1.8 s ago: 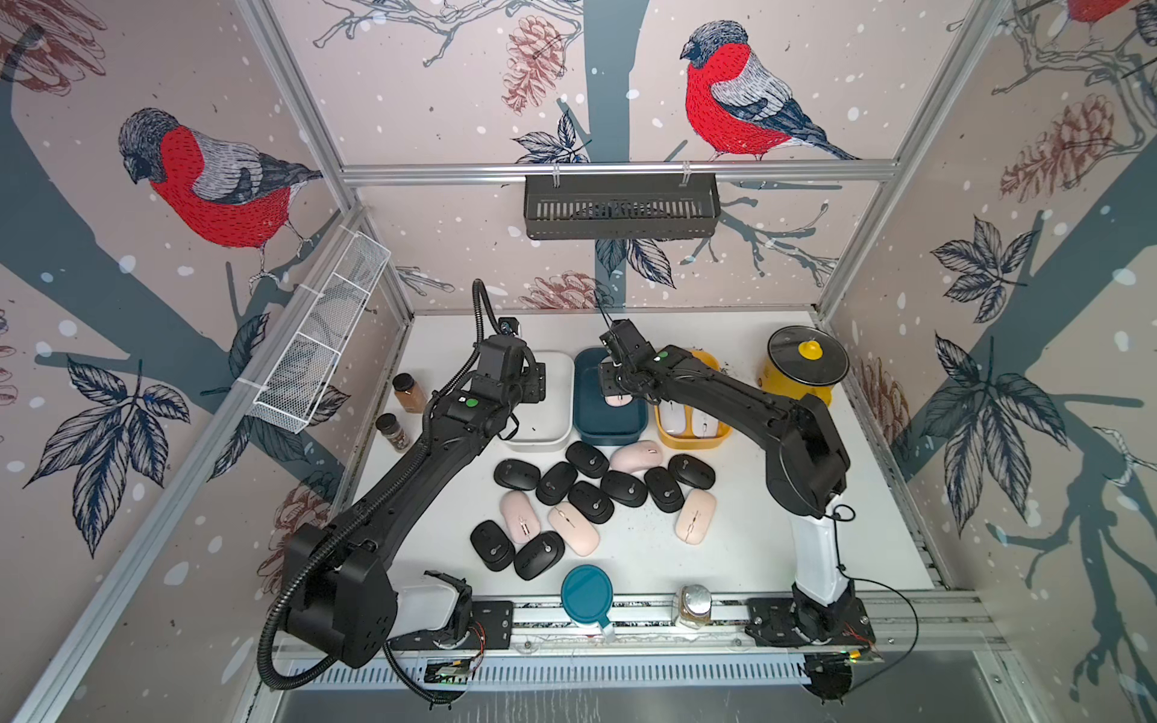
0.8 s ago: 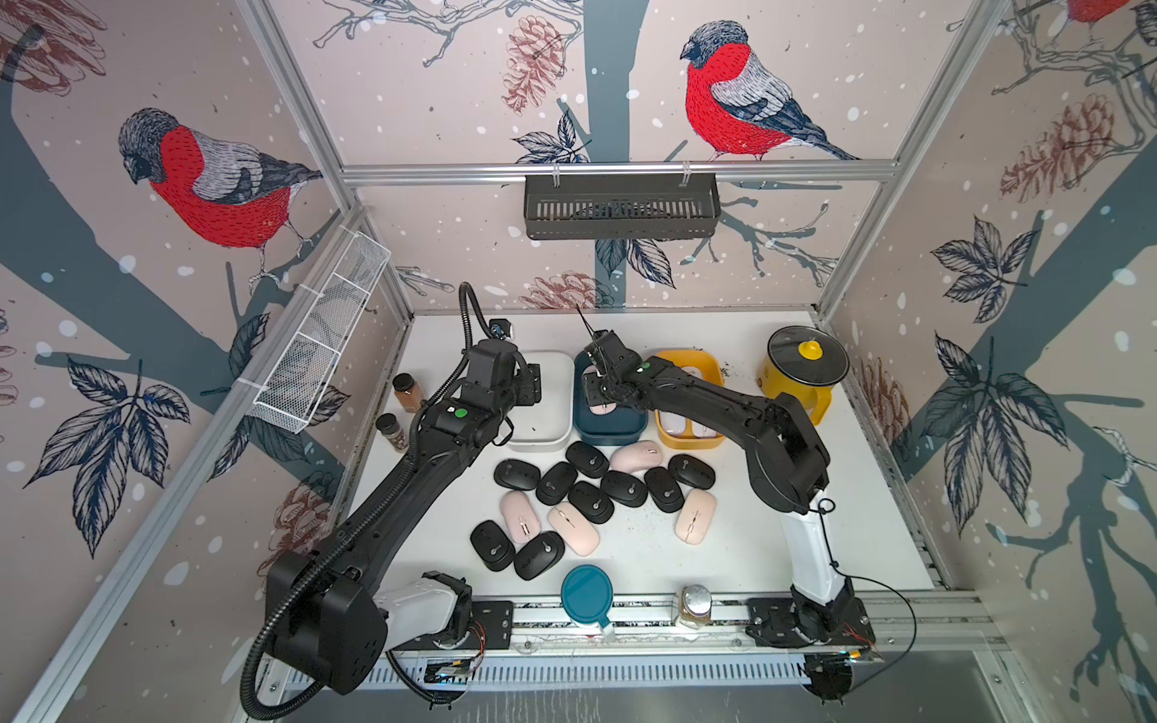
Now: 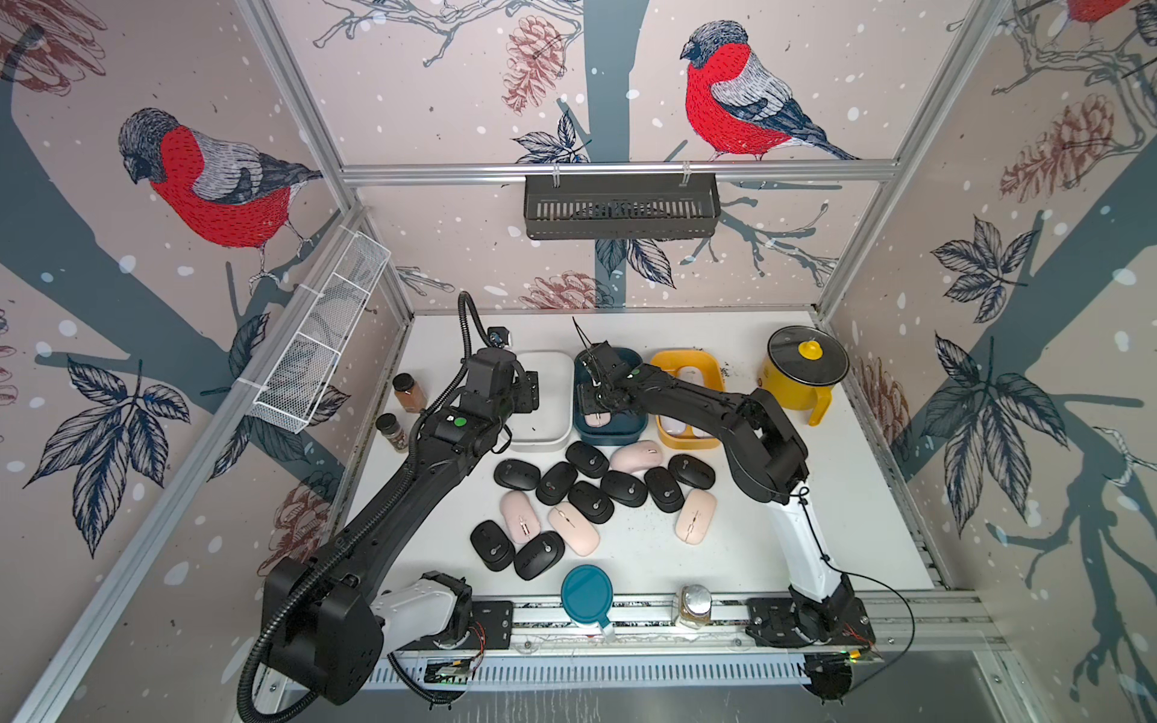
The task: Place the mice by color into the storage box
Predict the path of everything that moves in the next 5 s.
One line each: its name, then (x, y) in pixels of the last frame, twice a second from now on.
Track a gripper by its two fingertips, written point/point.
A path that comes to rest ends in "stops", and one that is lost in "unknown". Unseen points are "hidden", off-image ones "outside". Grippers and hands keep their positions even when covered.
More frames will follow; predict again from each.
pink mouse: (696, 515) (696, 515) (696, 515) (696, 515) (696, 515) (696, 515) (698, 515) (707, 517) (705, 485) (704, 453) (675, 411)
robot's right gripper: (580, 401)/(603, 398) (576, 391)/(601, 390) (597, 385)/(624, 383) (660, 448)/(691, 452) (679, 502)/(713, 510) (675, 514)/(710, 521) (680, 511)/(715, 519) (691, 510)/(724, 519) (686, 505)/(712, 511) (689, 446)/(714, 454) (661, 394)/(684, 398)

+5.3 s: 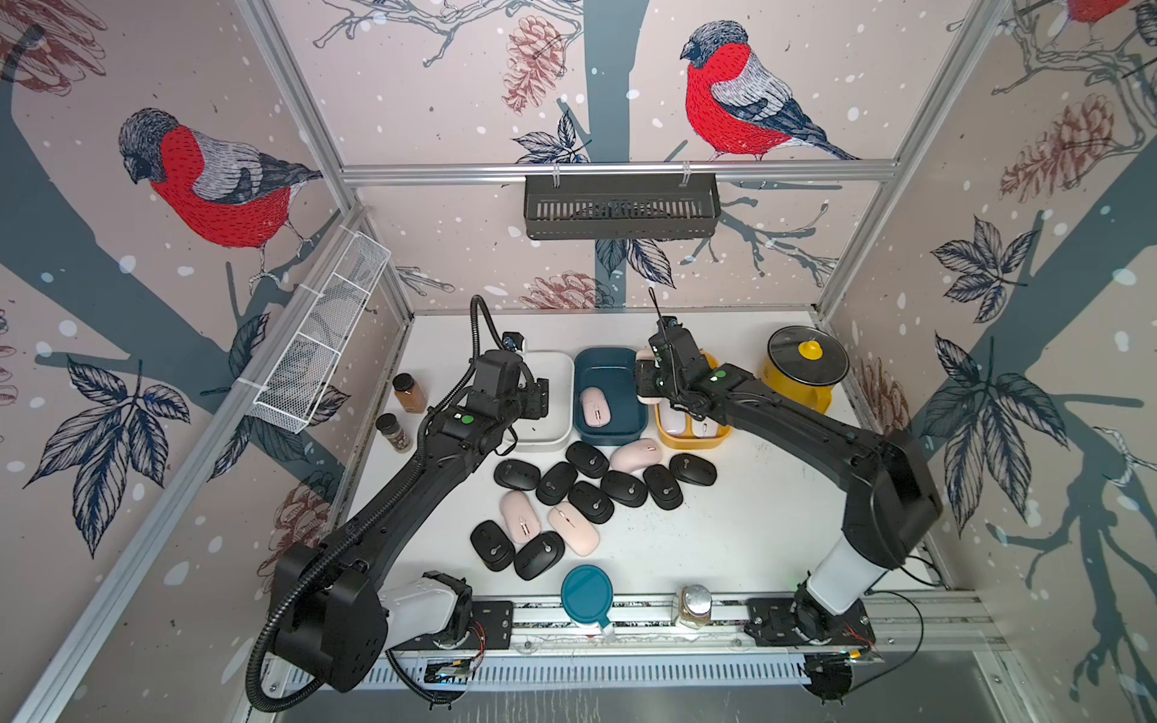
pink mouse: (653, 387) (625, 389) (623, 394) stops
robot's left gripper: (514, 381)/(546, 383) (512, 380)/(545, 382) (512, 381)/(545, 383) (512, 381)/(545, 384) (512, 380)/(545, 383) (515, 377)/(548, 378) (512, 449)/(544, 441) (504, 506)/(533, 490) (507, 517)/(536, 502) stops
robot's right gripper: (635, 373)/(658, 374) (609, 378)/(631, 376) (607, 390)/(628, 387) (607, 393)/(629, 390) (604, 394)/(630, 392) (596, 373)/(625, 370) (640, 392)/(668, 392) (640, 402)/(666, 402) (638, 404)/(664, 404) stops

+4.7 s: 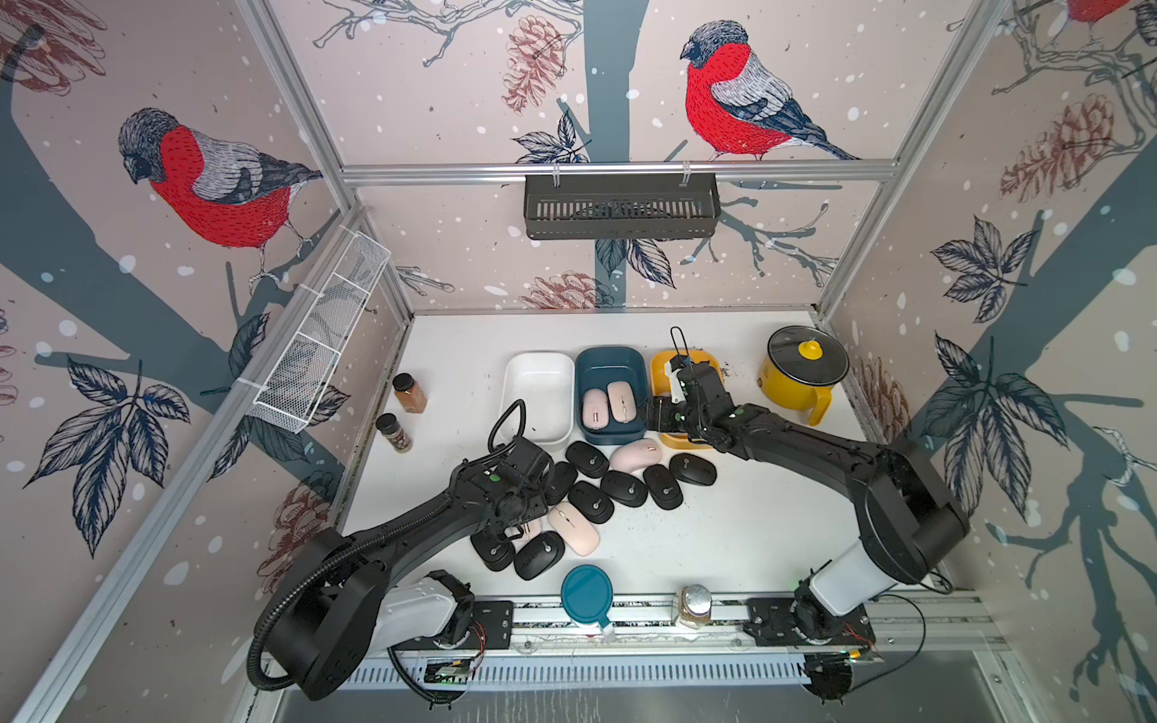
pink mouse: (523, 519) (524, 514) (526, 509) (528, 483) (553, 427) (598, 374) (609, 372) (608, 376) stops
robot's left gripper: (512, 513)/(539, 502) (513, 513)/(538, 504) (517, 501)/(541, 491) (517, 473)/(541, 463) (543, 414)/(567, 409) (589, 359)/(613, 356) (605, 357)/(627, 355) (597, 363)/(618, 361) (597, 367)/(618, 365) (593, 372)/(616, 369) (593, 360)/(621, 355)
robot's right gripper: (639, 409)/(664, 411) (640, 412)/(665, 415) (640, 413)/(665, 417) (642, 409)/(666, 412) (652, 403)/(677, 407) (667, 402)/(693, 407) (675, 409)/(702, 415) stops

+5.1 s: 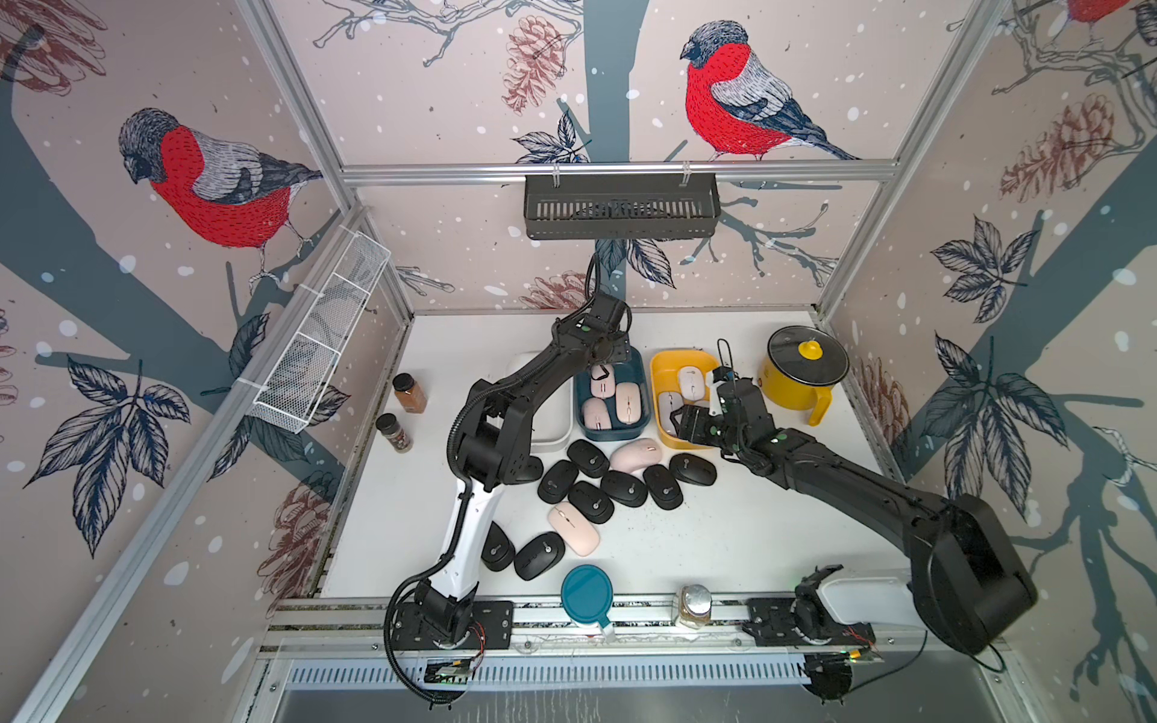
robot's left gripper: (595, 353)/(624, 349) (594, 351)/(625, 348) (549, 406)/(583, 402) (549, 513)/(580, 502) (564, 528)/(591, 513) (559, 536)/(587, 519) (574, 501)/(603, 486) (517, 445)/(548, 430) (504, 446)/(537, 433) stops
robot's right gripper: (672, 415)/(699, 420) (670, 416)/(697, 421) (667, 417)/(694, 422) (661, 419)/(687, 424) (659, 421)/(686, 426) (660, 424)/(686, 428) (655, 424)/(682, 427) (613, 452)/(640, 438) (585, 465)/(612, 450) (582, 466)/(607, 450) (579, 467)/(602, 452)

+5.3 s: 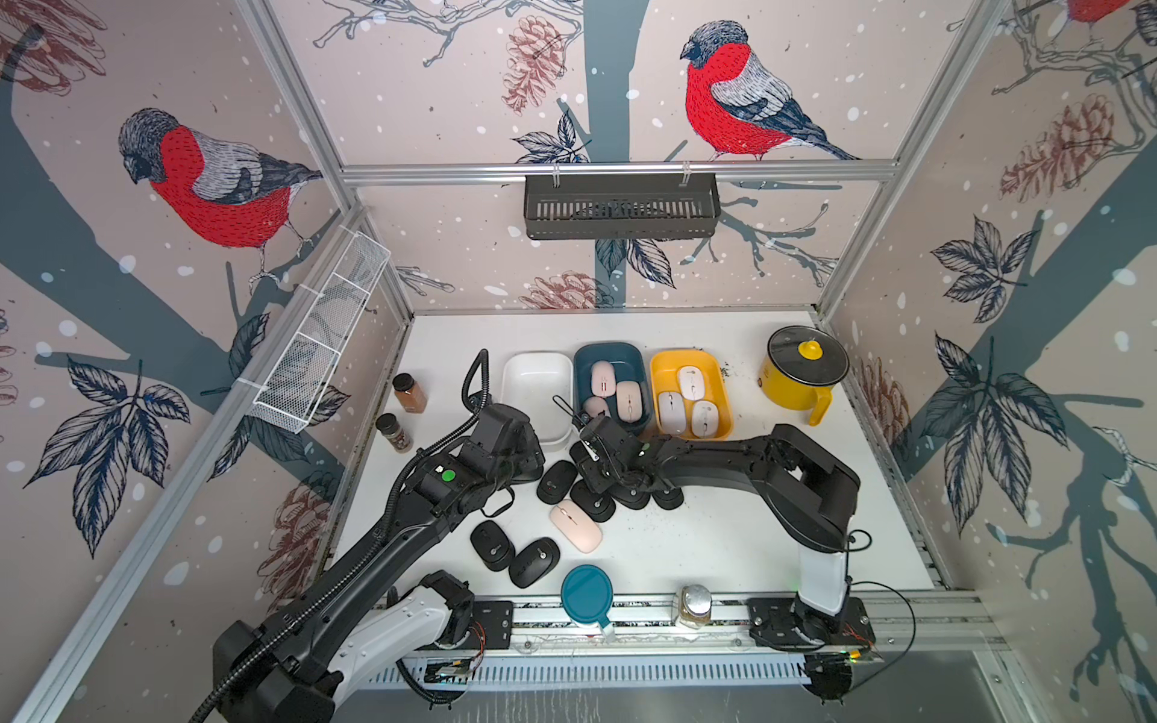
black mouse: (586, 459) (575, 445) (563, 415) (555, 402) (552, 404) (553, 411) stops
robot's left gripper: (505, 451)/(537, 438) (503, 443)/(534, 429) (488, 422)/(522, 408) (486, 425)/(521, 412) (489, 427)/(523, 414) (489, 425)/(524, 413) (494, 433)/(528, 423) (504, 430)/(537, 420) stops
robot's right gripper: (580, 470)/(600, 456) (570, 467)/(591, 453) (552, 420)/(574, 410) (541, 405)/(563, 400) (538, 406)/(563, 401) (534, 400)/(560, 395) (575, 407)/(601, 400) (650, 450)/(679, 446) (655, 486)/(684, 479) stops

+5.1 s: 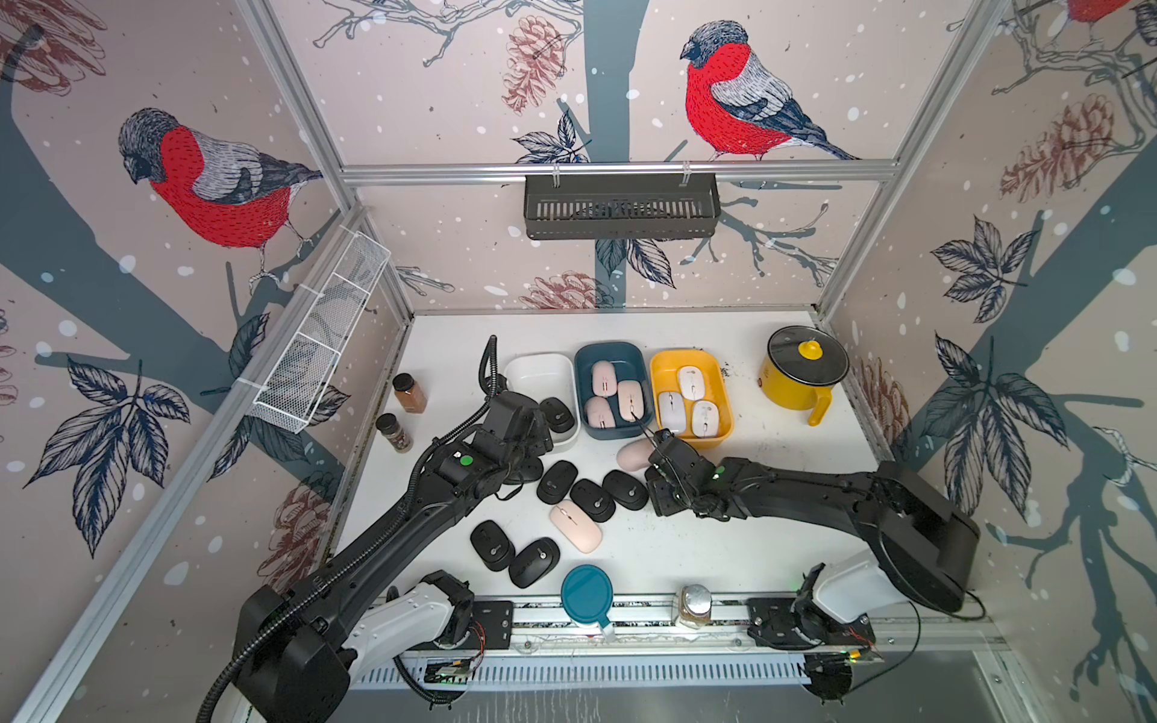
black mouse: (662, 488) (660, 475) (629, 436) (579, 402) (549, 397) (540, 405) (532, 414) stops
robot's left gripper: (511, 430)/(544, 421) (509, 424)/(543, 415) (486, 403)/(521, 390) (461, 395)/(495, 380) (461, 402)/(495, 388) (456, 406)/(490, 391) (456, 408)/(490, 393) (457, 409)/(491, 394) (474, 411)/(506, 399) (524, 455)/(554, 446) (548, 511)/(579, 499)
robot's right gripper: (651, 494)/(678, 485) (650, 479)/(675, 472) (615, 434)/(641, 428) (565, 399)/(589, 392) (535, 404)/(559, 397) (528, 410)/(551, 403) (523, 417)/(546, 410) (517, 412)/(541, 404) (534, 374)/(562, 367) (605, 366)/(636, 363) (637, 385)/(669, 384)

